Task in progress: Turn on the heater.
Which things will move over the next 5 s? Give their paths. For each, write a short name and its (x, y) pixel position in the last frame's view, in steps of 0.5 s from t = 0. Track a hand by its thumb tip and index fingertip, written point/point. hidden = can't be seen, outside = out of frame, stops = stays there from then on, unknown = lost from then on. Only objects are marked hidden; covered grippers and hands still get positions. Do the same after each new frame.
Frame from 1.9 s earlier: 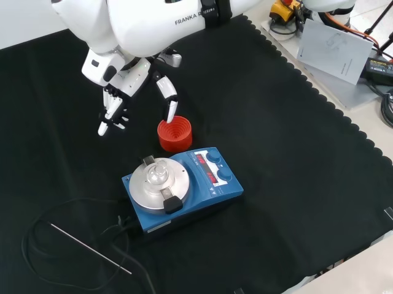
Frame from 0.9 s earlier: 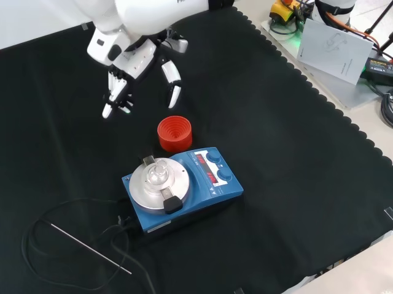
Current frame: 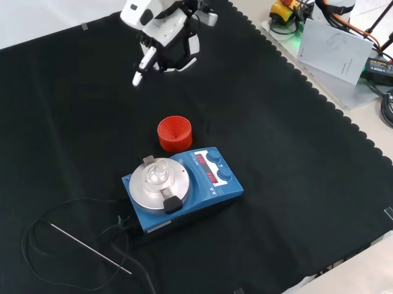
white five-fingered robot hand: (177, 70)/(136, 85) (195, 57)/(158, 75) (216, 50)/(181, 69) (224, 46)/(191, 69) (229, 44)/(199, 71) (232, 42)/(206, 72) (238, 42)/(213, 73) (248, 45)/(225, 78) (249, 51)/(225, 84) (249, 59)/(226, 94) (259, 69)/(238, 106)

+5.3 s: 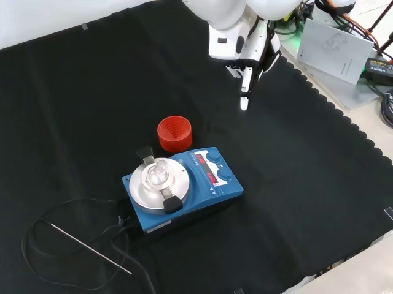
white five-fingered robot hand: (263, 72)/(244, 110) (264, 73)/(243, 113) (263, 75)/(241, 115) (262, 78)/(240, 120) (259, 80)/(237, 125) (256, 82)/(234, 127) (255, 86)/(233, 131) (256, 90)/(233, 135) (257, 95)/(233, 141) (259, 102)/(235, 149) (259, 105)/(236, 151)

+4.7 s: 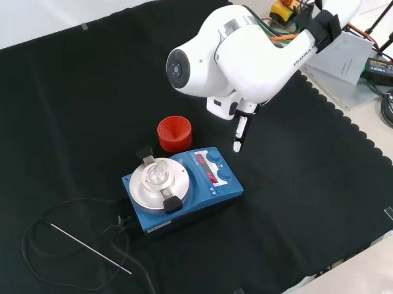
white five-fingered robot hand: (260, 105)/(236, 151) (259, 105)/(235, 151) (261, 107)/(237, 152) (263, 109)/(239, 155) (263, 112)/(239, 158) (262, 115)/(239, 161) (262, 118)/(238, 164) (261, 120)/(238, 165) (260, 121)/(237, 166) (258, 126)/(234, 170) (254, 129)/(231, 173)

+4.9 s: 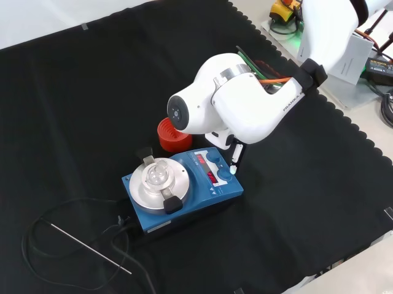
white five-fingered robot hand: (255, 129)/(232, 173) (251, 126)/(228, 170) (245, 123)/(221, 167) (244, 122)/(219, 166) (245, 121)/(221, 166) (247, 122)/(223, 167) (250, 123)/(226, 168) (252, 123)/(227, 168) (253, 124)/(229, 169) (256, 125)/(232, 170) (257, 128)/(232, 172)

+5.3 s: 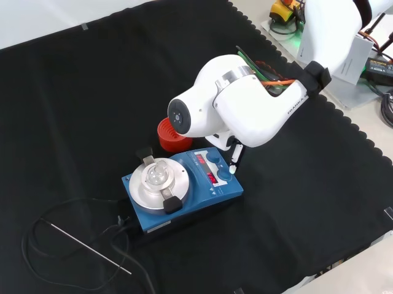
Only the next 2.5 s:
white five-fingered robot hand: (256, 129)/(232, 173) (253, 130)/(229, 175) (247, 133)/(225, 178) (244, 123)/(221, 169) (243, 106)/(217, 151) (244, 94)/(213, 137)

